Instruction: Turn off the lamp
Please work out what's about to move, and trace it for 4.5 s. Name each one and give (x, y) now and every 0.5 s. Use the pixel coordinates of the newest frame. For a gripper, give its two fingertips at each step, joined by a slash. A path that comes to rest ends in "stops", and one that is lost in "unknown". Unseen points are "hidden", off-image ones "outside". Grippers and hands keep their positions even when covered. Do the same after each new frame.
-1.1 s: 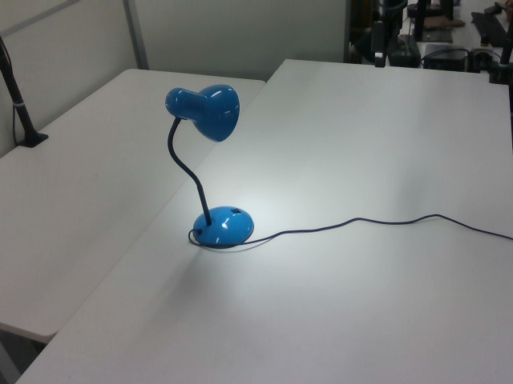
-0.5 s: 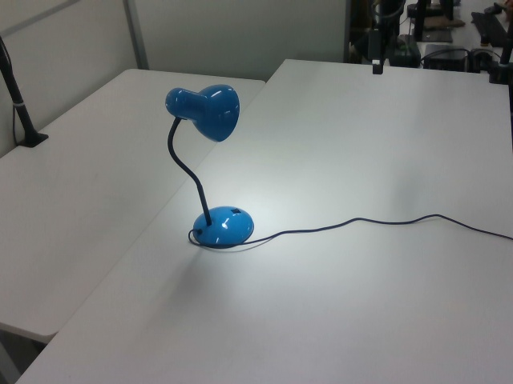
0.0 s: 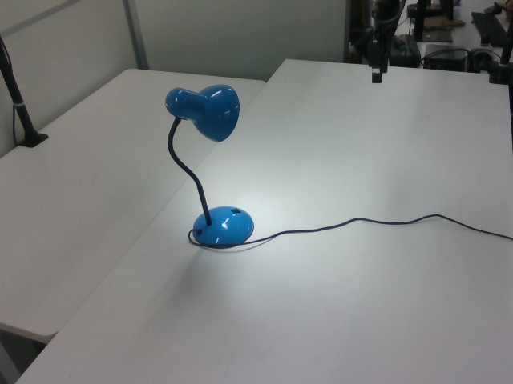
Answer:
gripper: (382, 74)/(378, 83) (343, 109)/(343, 109) (293, 149)/(293, 150) (259, 180)/(259, 180) (249, 191)/(249, 191) (240, 208)/(240, 208) (240, 210)/(240, 210) (243, 207)/(243, 207) (300, 143)/(300, 143) (361, 80)/(357, 87)

